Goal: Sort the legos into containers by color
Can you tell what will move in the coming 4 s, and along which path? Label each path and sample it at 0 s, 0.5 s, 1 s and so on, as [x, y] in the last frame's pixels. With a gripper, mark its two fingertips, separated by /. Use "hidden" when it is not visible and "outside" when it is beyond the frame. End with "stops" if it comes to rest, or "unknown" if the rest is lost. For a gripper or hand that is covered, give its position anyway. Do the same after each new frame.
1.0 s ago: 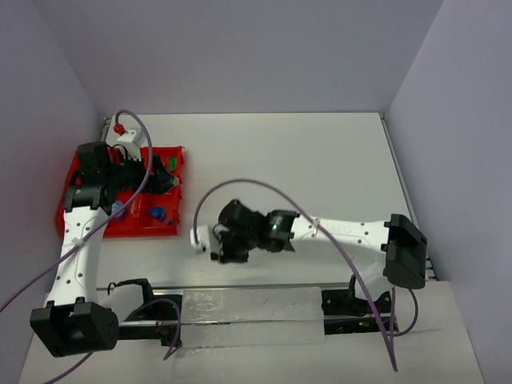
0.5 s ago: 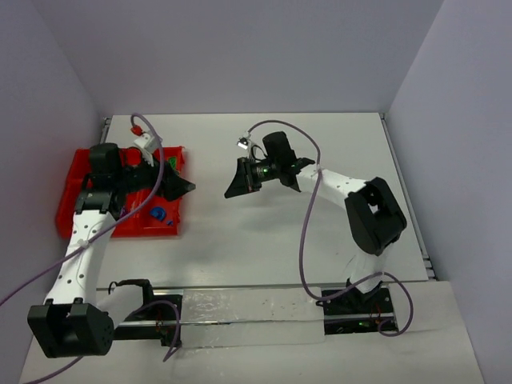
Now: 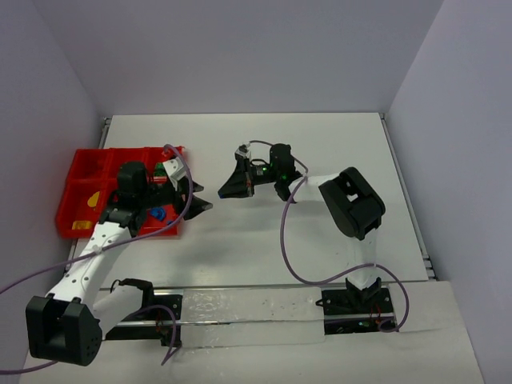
robot's left gripper: [204, 188]/[213, 204] [211, 188]/[217, 199] [217, 192]/[222, 201] [221, 193]/[222, 196] [221, 193]/[222, 194] [208, 193]/[209, 194] [159, 185]/[160, 186] [158, 197]/[159, 198] [147, 192]/[168, 195]
robot's right gripper: [219, 192]/[219, 195] [219, 194]/[219, 197] [218, 194]/[219, 197] [217, 195]/[218, 198] [218, 191]/[219, 199] [229, 175]/[231, 194] [242, 175]/[256, 178] [265, 183]/[286, 177] [278, 182]/[301, 175]

